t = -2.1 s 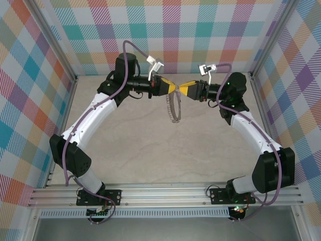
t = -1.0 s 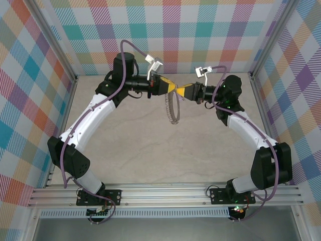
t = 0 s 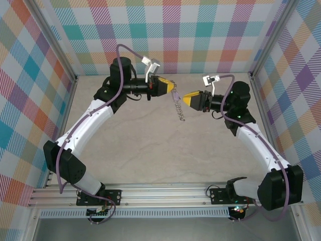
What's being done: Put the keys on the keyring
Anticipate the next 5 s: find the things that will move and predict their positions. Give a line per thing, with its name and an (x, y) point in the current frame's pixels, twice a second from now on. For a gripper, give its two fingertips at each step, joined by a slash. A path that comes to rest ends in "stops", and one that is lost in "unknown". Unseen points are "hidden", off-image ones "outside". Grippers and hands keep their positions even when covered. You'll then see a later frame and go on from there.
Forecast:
robot's left gripper: (173, 86)/(173, 86) (173, 87)/(173, 87) (174, 88)/(174, 88) (174, 87)/(174, 87) (174, 87)/(174, 87) (170, 83)/(173, 88) (165, 75)/(167, 80) (169, 84)/(170, 86) (169, 82)/(170, 85) (172, 84)/(173, 86) (174, 85)/(174, 87)
robot's right gripper: (183, 99)/(183, 98) (182, 88)/(183, 87) (176, 86)/(177, 85) (176, 85)/(176, 85) (176, 85)/(176, 85) (176, 85)/(176, 85) (177, 80)/(177, 80) (176, 83)/(176, 83) stops

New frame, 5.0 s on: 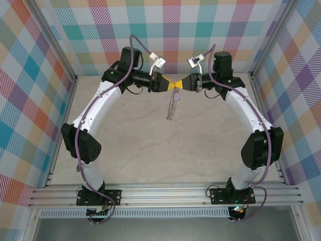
large metal keyring holder: (173, 102) (174, 103) (173, 103) (173, 101) (173, 101) (177, 100) (174, 101) (170, 103) (165, 104) (162, 103) (168, 101)
robot's right gripper: (176, 85)/(176, 85) (176, 85)/(176, 85) (184, 86)/(184, 86) (185, 100)/(188, 99) (178, 100)/(182, 97) (177, 95)/(181, 93) (177, 96)/(177, 95) (174, 97)/(174, 97) (170, 99)/(170, 99) (169, 101)/(169, 101) (170, 102)/(170, 102)

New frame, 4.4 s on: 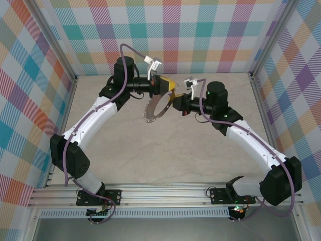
large metal keyring holder: (160, 103) (167, 101) (173, 99) (171, 99) (168, 100) (172, 100) (173, 99) (172, 99) (175, 97) (172, 104) (172, 104)
robot's left gripper: (175, 85)/(175, 85) (174, 86)/(174, 86) (174, 87)/(174, 87) (174, 84)/(174, 84) (175, 83)/(175, 83) (175, 83)/(175, 83) (175, 83)/(175, 83) (175, 82)/(175, 83) (163, 78)/(167, 82) (167, 81)/(168, 84) (169, 85)/(170, 87)
robot's right gripper: (169, 100)/(169, 100) (171, 102)/(171, 102) (167, 104)/(168, 103) (187, 96)/(188, 94) (182, 86)/(184, 85) (178, 85)/(179, 84) (178, 84)/(179, 83) (177, 82)/(177, 82) (178, 77)/(178, 77) (175, 85)/(175, 85) (175, 86)/(175, 86)

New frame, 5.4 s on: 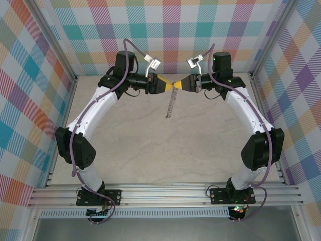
robot's right gripper: (175, 85)/(175, 85) (175, 85)/(175, 85) (175, 87)/(175, 87) (185, 93)/(187, 92) (184, 90)/(186, 90) (180, 89)/(181, 89) (179, 89)/(179, 89) (179, 88)/(179, 88) (178, 88)/(178, 88) (176, 87)/(176, 87) (174, 88)/(174, 88)

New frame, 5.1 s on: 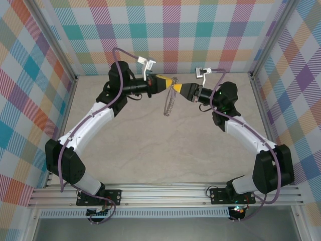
robot's right gripper: (174, 87)/(174, 87) (171, 89)/(170, 89) (186, 92)/(186, 92) (181, 84)/(181, 85) (175, 84)/(176, 84) (174, 85)/(175, 85) (180, 83)/(181, 83) (174, 85)/(175, 85) (175, 84)/(176, 84) (179, 82)/(180, 81) (174, 83)/(175, 83)

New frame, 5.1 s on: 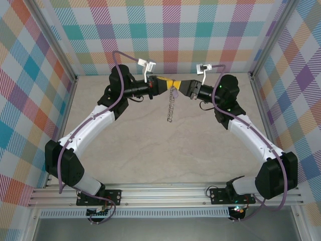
large metal keyring holder: (172, 101) (172, 103) (172, 106) (172, 108) (174, 110) (173, 108) (172, 106) (173, 105) (175, 107) (176, 103) (178, 101)
key with purple tag: (175, 93) (175, 95) (176, 97) (176, 98) (177, 99) (176, 99) (176, 99) (176, 99) (178, 98) (180, 95) (181, 94)
robot's left gripper: (173, 82)/(173, 82) (172, 82)/(173, 83) (163, 75)/(167, 81) (170, 83)/(172, 87) (172, 88)/(173, 91) (173, 89)/(174, 92) (174, 90)/(174, 92) (176, 90)/(176, 91) (177, 90)/(177, 90) (179, 88)/(179, 88) (179, 86)/(179, 86)
robot's right gripper: (174, 83)/(175, 83) (175, 83)/(175, 83) (179, 80)/(179, 80) (178, 89)/(178, 89) (177, 91)/(177, 91) (177, 89)/(177, 89) (177, 88)/(177, 88) (176, 88)/(176, 88) (179, 87)/(180, 87) (185, 91)/(186, 90) (182, 89)/(183, 89)

